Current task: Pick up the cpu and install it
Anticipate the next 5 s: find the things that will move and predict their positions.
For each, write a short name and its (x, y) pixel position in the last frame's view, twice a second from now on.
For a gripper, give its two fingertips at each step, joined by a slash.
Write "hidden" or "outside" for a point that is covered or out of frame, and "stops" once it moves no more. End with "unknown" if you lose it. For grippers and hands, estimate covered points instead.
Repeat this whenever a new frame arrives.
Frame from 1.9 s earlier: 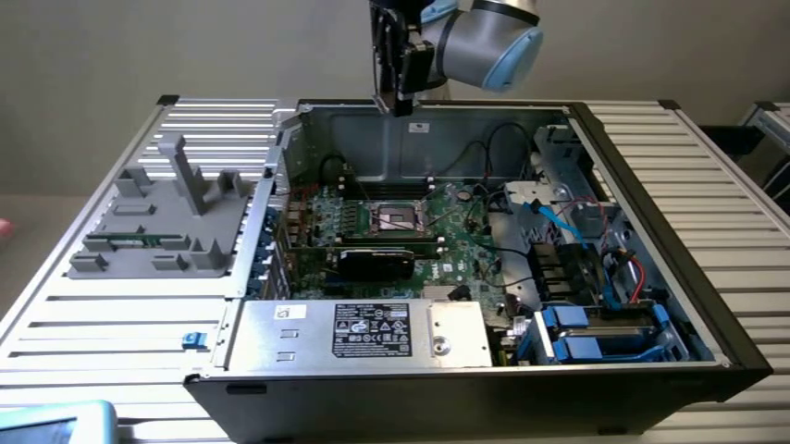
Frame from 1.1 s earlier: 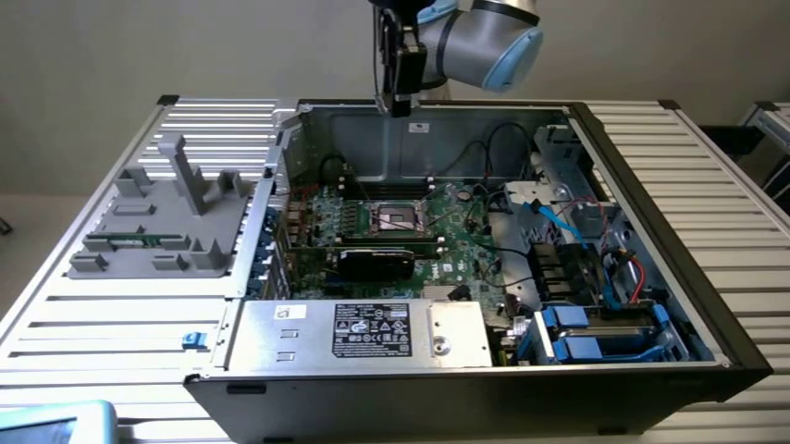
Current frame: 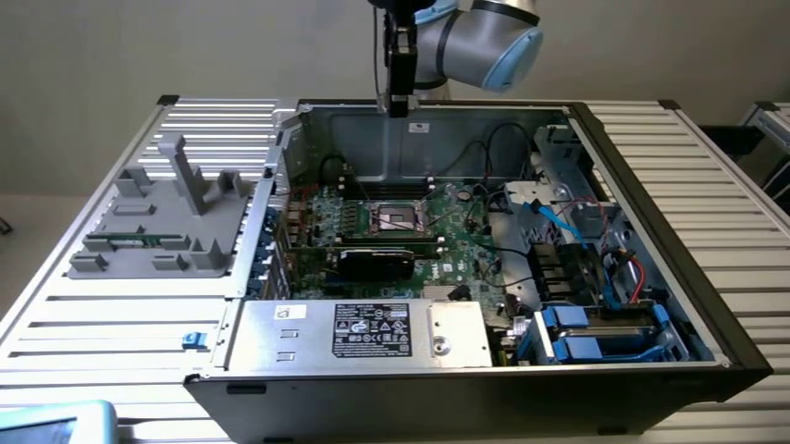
square silver CPU: (396, 106) (396, 108) (396, 110) (396, 112) (396, 115) (396, 121) (396, 126) (396, 130) (396, 134) (396, 140) (395, 145)
gripper: (398, 116)/(396, 95) (398, 116)/(396, 95) (398, 116)/(397, 95) (397, 120)/(396, 99) (397, 126)/(396, 105) (396, 131)/(395, 110) (396, 136)/(395, 116) (396, 141)/(395, 120) (396, 145)/(395, 124) (396, 150)/(395, 128) (396, 156)/(395, 134)

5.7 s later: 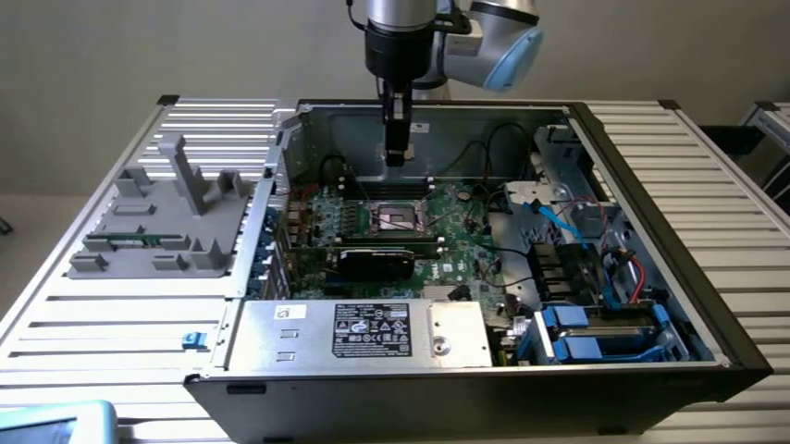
square silver CPU: (395, 153) (395, 158) (395, 163) (395, 169) (395, 175) (395, 180) (395, 184) (396, 187) stops
gripper: (395, 163)/(394, 142) (395, 168)/(394, 147) (395, 173)/(394, 151) (395, 179)/(394, 157) (394, 185)/(394, 163) (394, 191)/(394, 169) (395, 195)/(394, 173) (395, 198)/(395, 176) stops

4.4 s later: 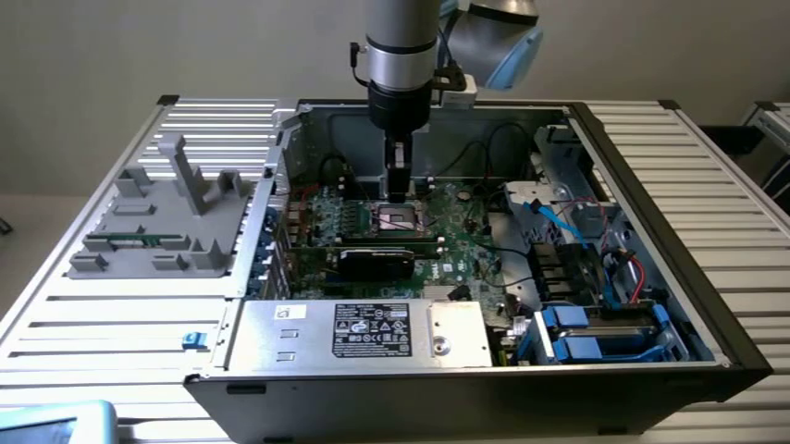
square silver CPU: (396, 191) (396, 191) (396, 192) (396, 193) (396, 194) (397, 197) (397, 201) (397, 204) (397, 207) stops
gripper: (397, 201)/(396, 179) (397, 201)/(396, 179) (397, 202)/(396, 180) (397, 203)/(396, 182) (397, 204)/(396, 182) (397, 207)/(396, 185) (397, 210)/(396, 188) (397, 213)/(396, 191) (397, 217)/(396, 195) stops

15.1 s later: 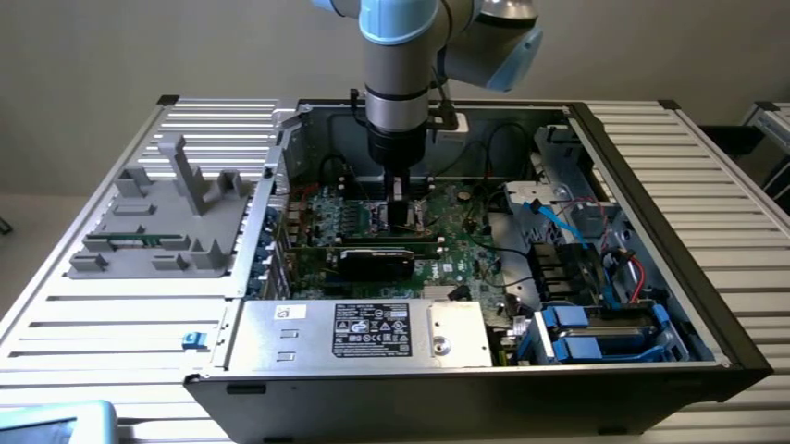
gripper: (396, 230)/(395, 204) (397, 224)/(396, 199) (398, 221)/(397, 196) (398, 221)/(397, 196) (397, 223)/(396, 197) (397, 223)/(396, 198) (397, 224)/(396, 198) (397, 219)/(396, 193) (398, 208)/(397, 182) (399, 198)/(398, 172) (400, 188)/(398, 163)

